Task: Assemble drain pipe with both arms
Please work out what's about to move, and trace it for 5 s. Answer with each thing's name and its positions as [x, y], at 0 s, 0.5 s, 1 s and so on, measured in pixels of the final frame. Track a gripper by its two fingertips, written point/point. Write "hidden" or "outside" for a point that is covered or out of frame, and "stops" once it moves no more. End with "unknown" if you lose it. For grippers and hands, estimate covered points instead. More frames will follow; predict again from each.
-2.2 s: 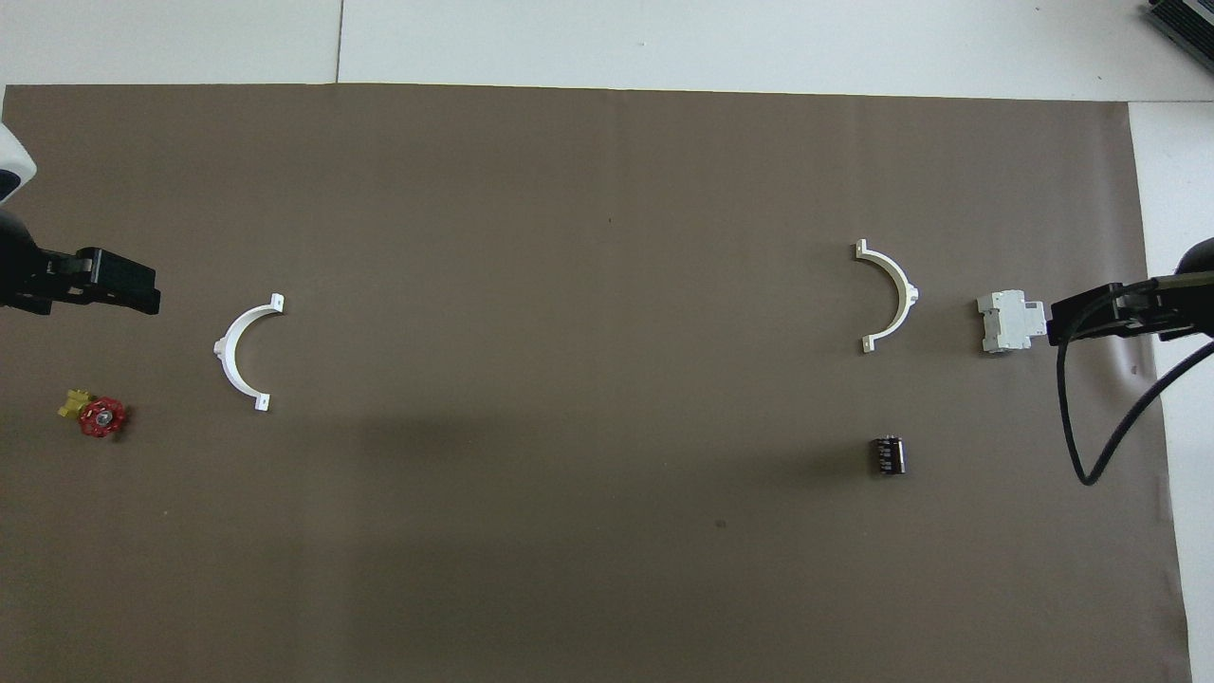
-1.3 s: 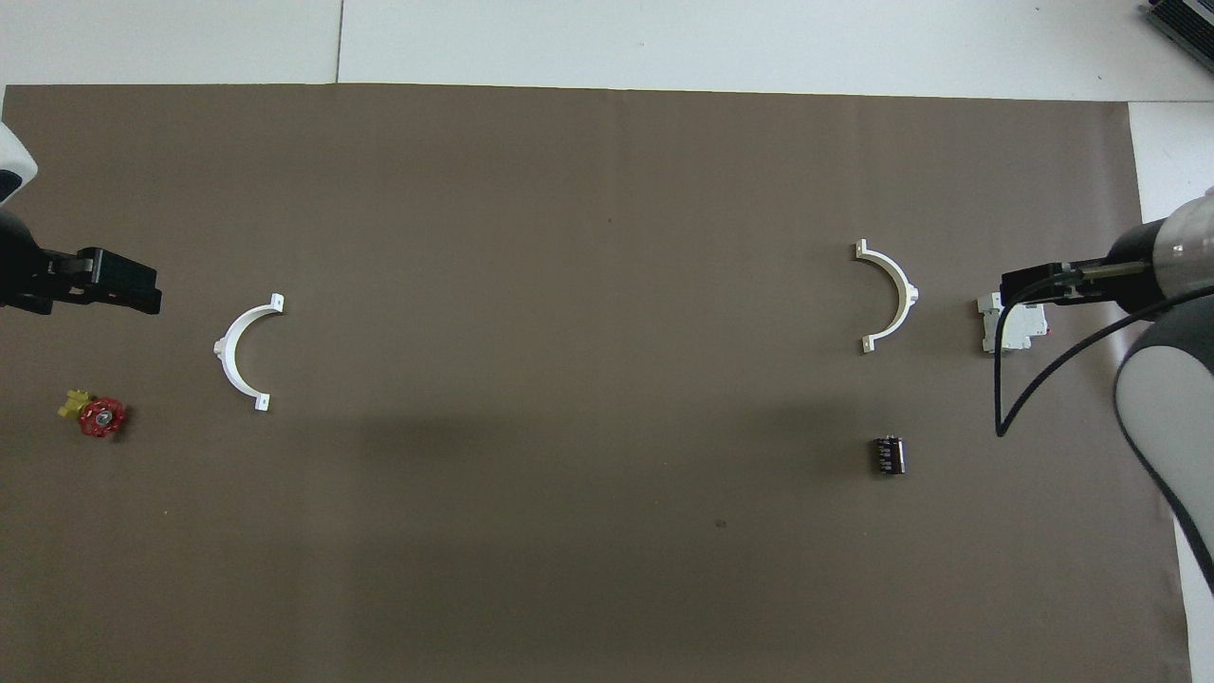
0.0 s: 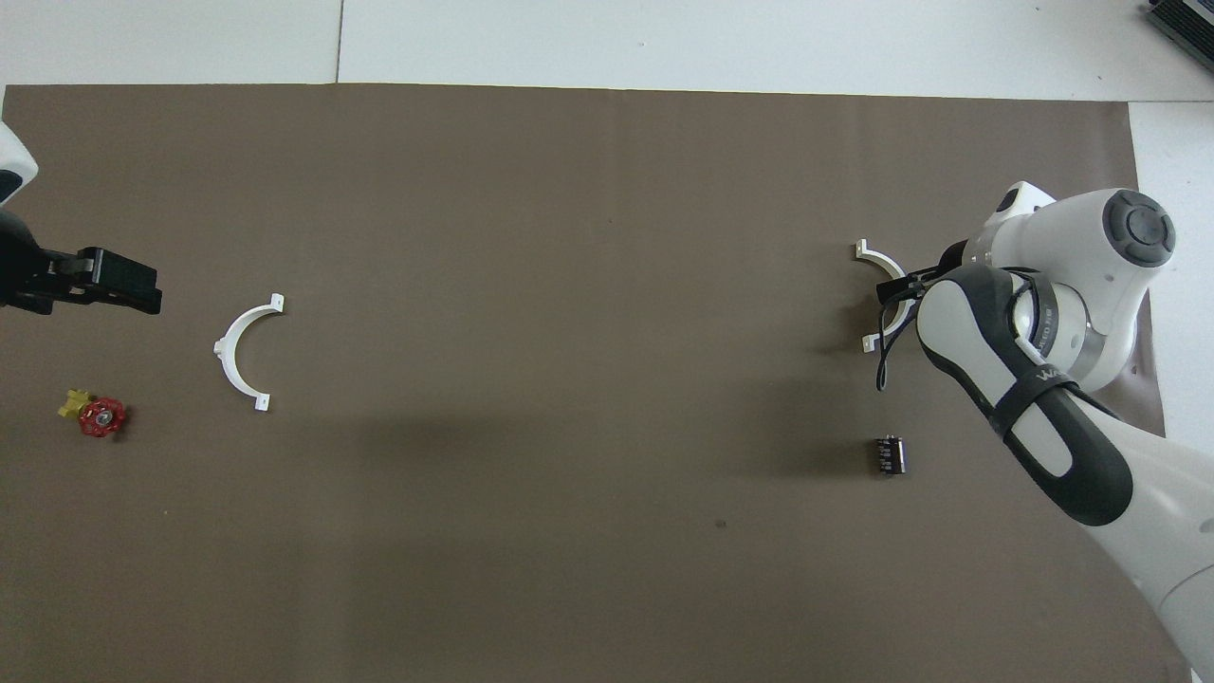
white half-ring pipe clamp: [886, 296] [888, 296] [875, 278] [760, 268] [645, 328] [627, 349] [630, 355] stops
robot's right gripper: [943, 275]/[885, 290] [922, 280]/[896, 289] [907, 266]/[893, 270] [793, 264]/[777, 264] [678, 322]/[663, 323] [662, 343]/[647, 346] [659, 345]/[644, 348] [660, 347]/[645, 349] [671, 340]/[623, 347] [772, 284]/[696, 281] [984, 269]/[897, 258]

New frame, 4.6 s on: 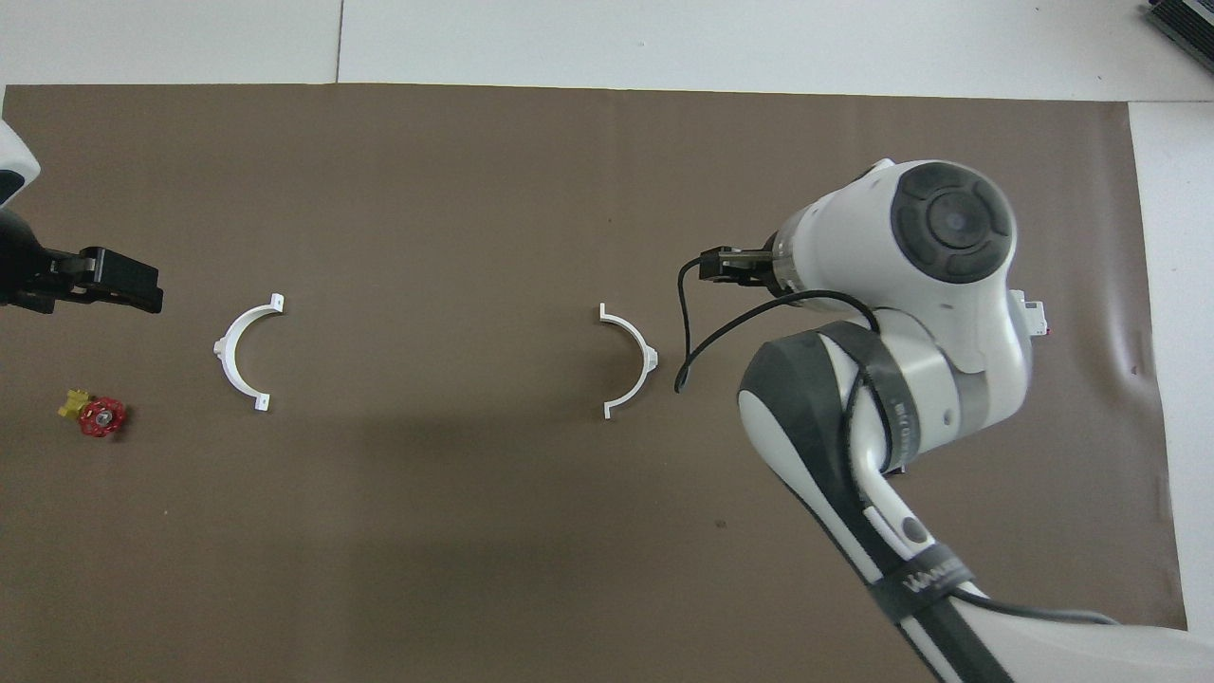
robot's left gripper: [145, 297]/[42, 298] [144, 297]/[41, 298] [144, 297]/[41, 298] [161, 299]/[64, 301] [152, 332]/[64, 342] [172, 337]/[88, 354] [206, 338]/[132, 365] [234, 350]/[169, 381] [252, 368]/[189, 398] stops
robot's right gripper: [799, 278]/[722, 272] [1012, 275]/[923, 264] [1143, 299]/[1045, 296] [1163, 300]/[1060, 301] [1205, 308]/[1095, 309] [1191, 326]/[1081, 328] [1177, 343]/[1066, 343] [1161, 344]/[1052, 345] [1169, 344]/[1061, 345] stops

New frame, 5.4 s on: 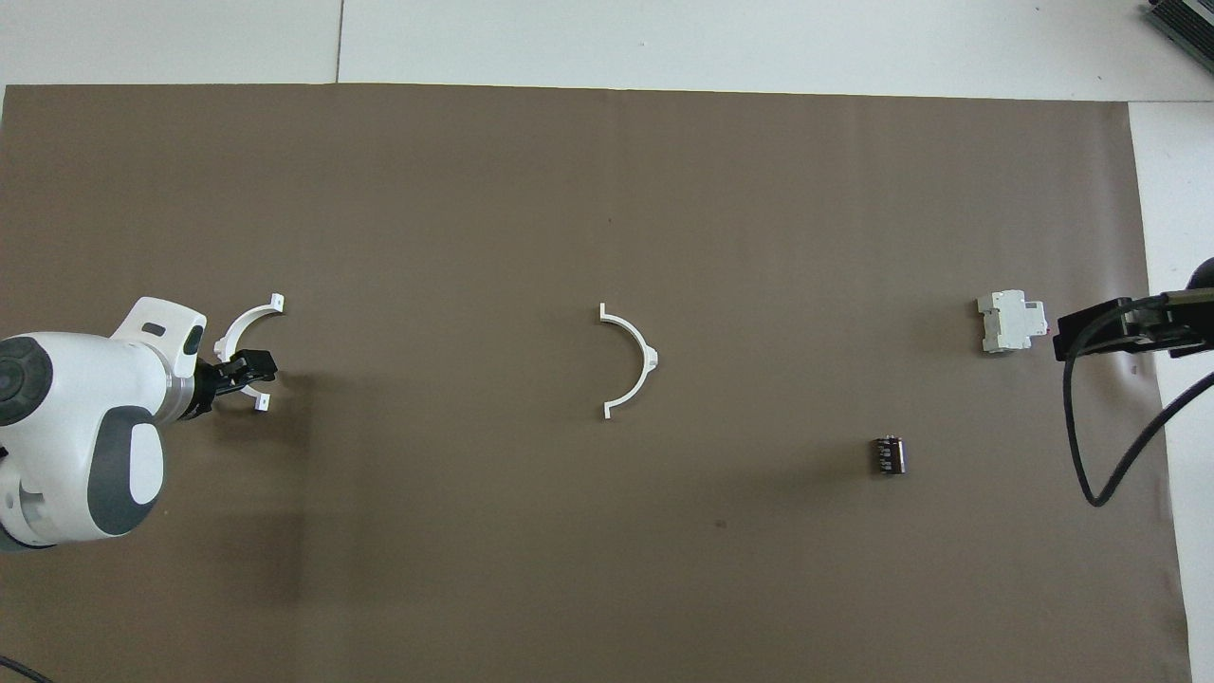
white half-ring pipe clamp: [249, 353] [250, 354] [267, 364] [325, 334] [418, 344] [485, 354] [519, 347] [538, 353] [546, 357] [558, 357] [558, 357]
robot's left gripper: [262, 367]/[204, 396] [258, 371]/[215, 392] [242, 380]/[237, 383] [309, 355]/[306, 359] [430, 379]/[427, 383] [482, 384]/[480, 389] [546, 377]/[544, 382] [547, 384]/[545, 388] [563, 391]/[560, 395] stops

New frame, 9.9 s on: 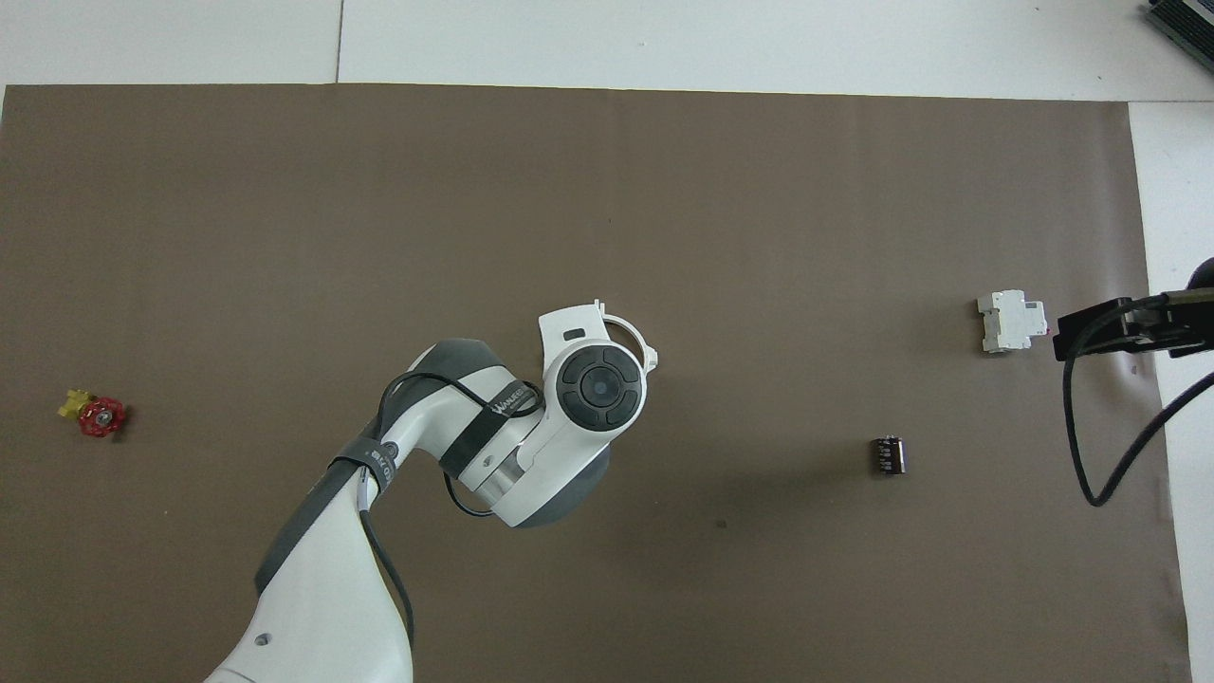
robot's left gripper: [576, 385]/[573, 389] [582, 378]/[568, 400] [592, 367]/[558, 422] [591, 367]/[557, 422] [585, 359]/[549, 415] [538, 348]/[492, 409] [474, 352]/[410, 405] [327, 355]/[238, 399] [165, 378]/[59, 400] [97, 387]/outside [83, 385]/outside

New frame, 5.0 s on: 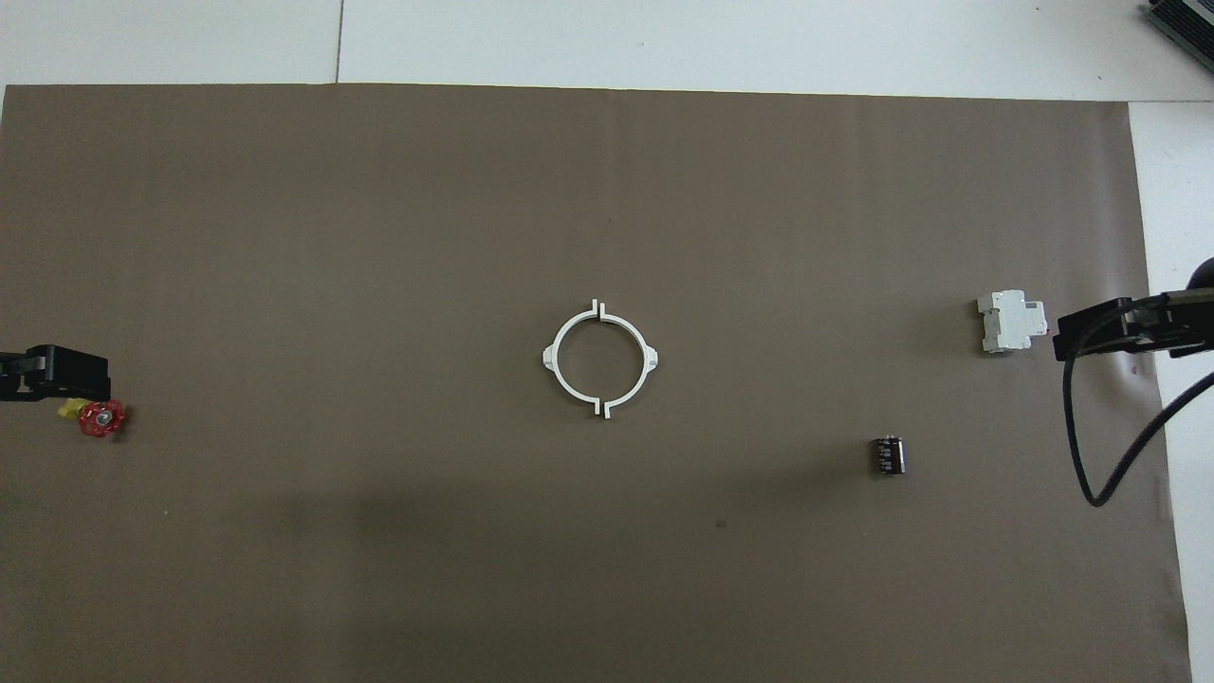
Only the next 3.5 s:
robot's left gripper: [84, 385]/outside [83, 352]/outside [97, 309]/outside [122, 298]/[18, 303] [122, 300]/[18, 305] [133, 308]/[30, 312] [155, 312]/[53, 313] [157, 317]/[56, 318]

